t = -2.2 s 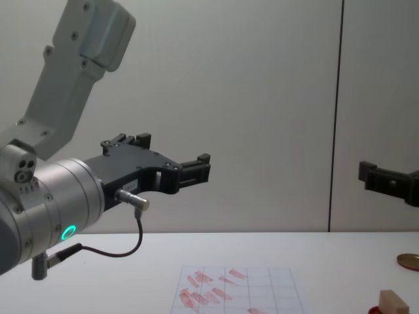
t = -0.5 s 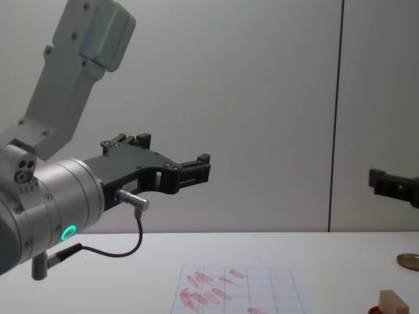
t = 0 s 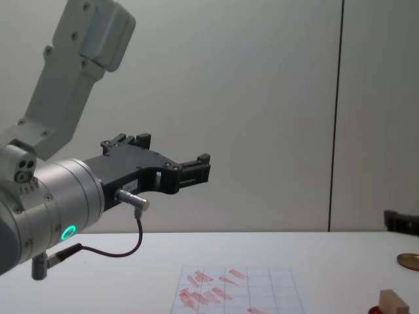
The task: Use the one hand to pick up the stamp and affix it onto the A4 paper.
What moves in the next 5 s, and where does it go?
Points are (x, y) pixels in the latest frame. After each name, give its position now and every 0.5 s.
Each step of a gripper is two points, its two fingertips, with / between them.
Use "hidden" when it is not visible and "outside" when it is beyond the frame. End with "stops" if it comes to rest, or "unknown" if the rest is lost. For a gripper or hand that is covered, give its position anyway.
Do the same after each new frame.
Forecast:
wooden stamp: (393, 305) (393, 305) (393, 305) (393, 305) (394, 306) (396, 307) (395, 308) (390, 302) (368, 265) (335, 241) (301, 253)
robot's right gripper: (385, 219)/outside (382, 254)/outside (378, 281)/outside (372, 298)/outside (380, 301)/(413, 294) (395, 303)/(407, 300) (394, 306)/(405, 303) (391, 306)/(403, 303) (367, 254)/(378, 251) (333, 228)/(344, 224) (296, 248)/(306, 242)

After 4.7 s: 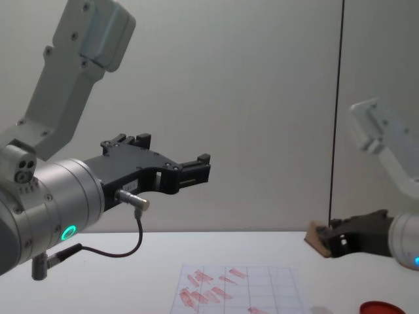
wooden stamp: (320, 239) (288, 262) (274, 278) (276, 287) (278, 293) (280, 299) (280, 300) (280, 299) (271, 260) (302, 256) (333, 253)
robot's right gripper: (318, 233)/(328, 228) (283, 257)/(292, 250) (269, 273)/(277, 265) (269, 282)/(277, 275) (274, 293)/(281, 285) (275, 298)/(282, 290) (276, 300)/(283, 293) (274, 300)/(282, 293) (266, 259)/(274, 253) (276, 213)/(285, 207) (320, 216)/(329, 210)

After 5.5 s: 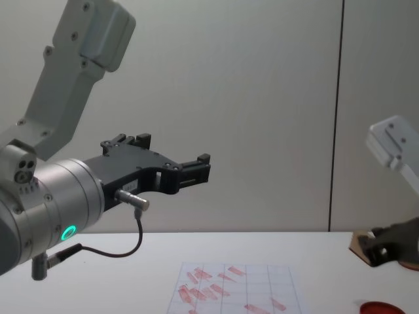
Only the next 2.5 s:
wooden stamp: (365, 249) (371, 267) (376, 286) (381, 300) stops
robot's right gripper: (361, 241)/(370, 236) (374, 273)/(383, 267) (373, 293)/(385, 286) (360, 290)/(392, 271) (354, 256)/(398, 231) (358, 219)/(406, 197)

